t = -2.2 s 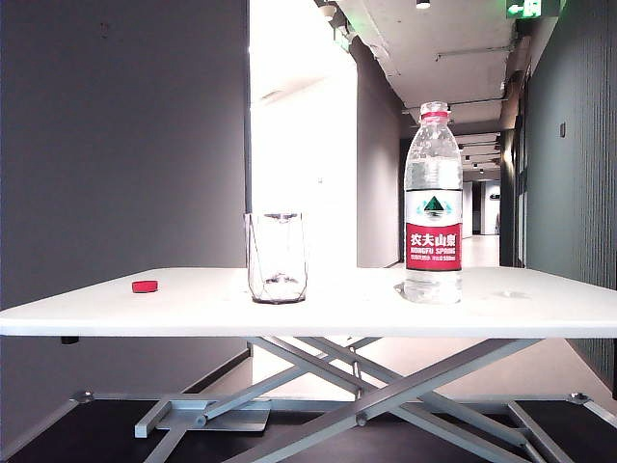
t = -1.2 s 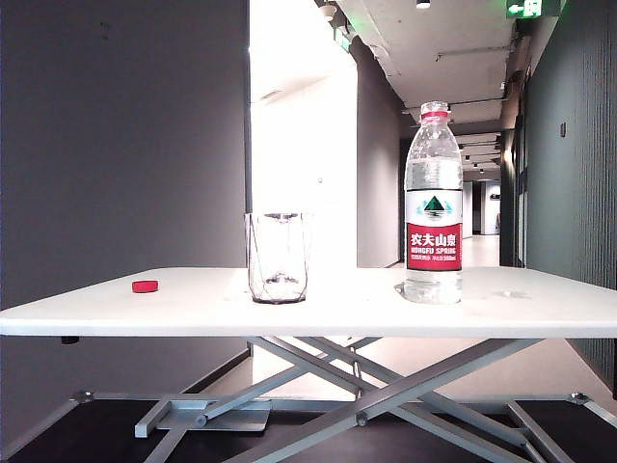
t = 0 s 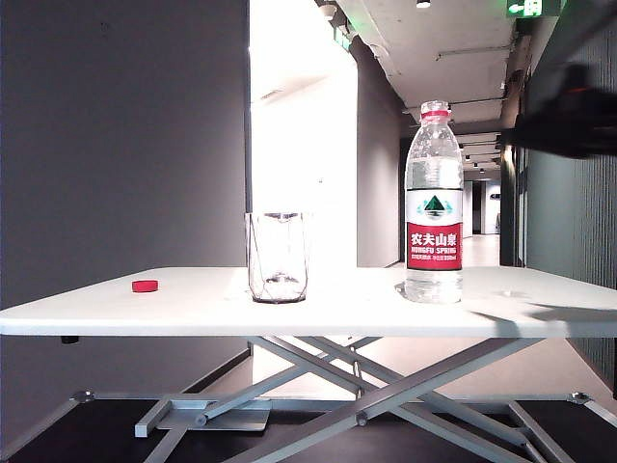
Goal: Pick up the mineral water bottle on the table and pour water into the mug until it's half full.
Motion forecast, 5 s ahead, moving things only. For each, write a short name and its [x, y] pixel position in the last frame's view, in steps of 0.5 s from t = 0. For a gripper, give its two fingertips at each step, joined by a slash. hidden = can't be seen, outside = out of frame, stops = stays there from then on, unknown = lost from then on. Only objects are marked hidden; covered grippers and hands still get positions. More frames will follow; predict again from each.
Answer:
clear water bottle with red label: [434, 204] [434, 204] [433, 204] [438, 197] [433, 173] [409, 156] [401, 164] [394, 172] [393, 181] [391, 190] [397, 191]
robot's right gripper: [509, 134]/[570, 139] [420, 195]/[462, 199] [390, 221]/[430, 226] [411, 224]/[413, 225] [422, 174]/[424, 174] [384, 170]/[387, 169] [383, 181]/[385, 179] [388, 192]/[390, 190] [392, 202]/[394, 200] [389, 210]/[390, 207] [397, 212]/[398, 209]

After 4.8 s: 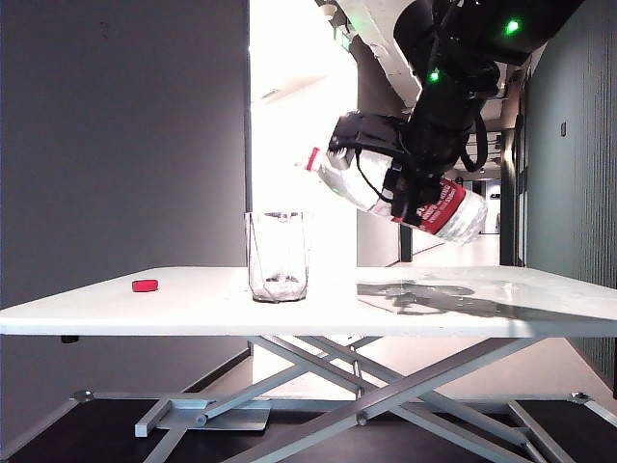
clear water bottle with red label: [393, 191] [403, 192] [411, 184] [405, 172] [397, 169] [396, 167] [393, 164] [400, 172] [416, 201] [414, 204] [411, 203]
robot's right gripper: [395, 211]/[396, 208] [408, 210]/[409, 207] [417, 200]/[417, 197] [409, 187]/[409, 184] [404, 183]/[403, 180] [404, 182]/[403, 178] [355, 177]/[358, 175] [394, 182]/[396, 182] [394, 222]/[401, 223] [378, 214]/[403, 218] [370, 210]/[408, 217]

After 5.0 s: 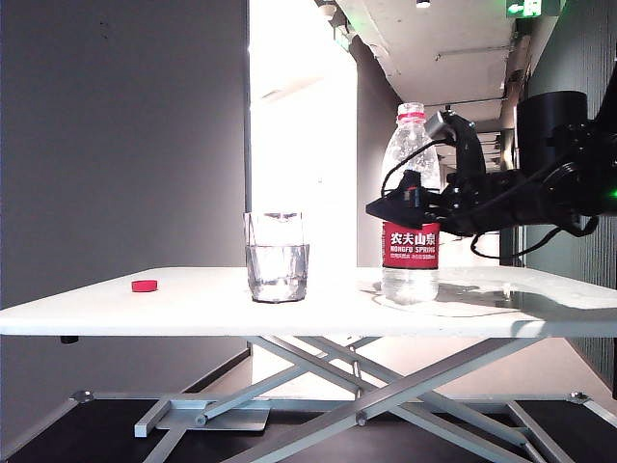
robot's right gripper: [370, 210]/[407, 216] [399, 198]/[433, 206] [448, 120]/[477, 132] [541, 83]/[542, 83] outside outside outside stops

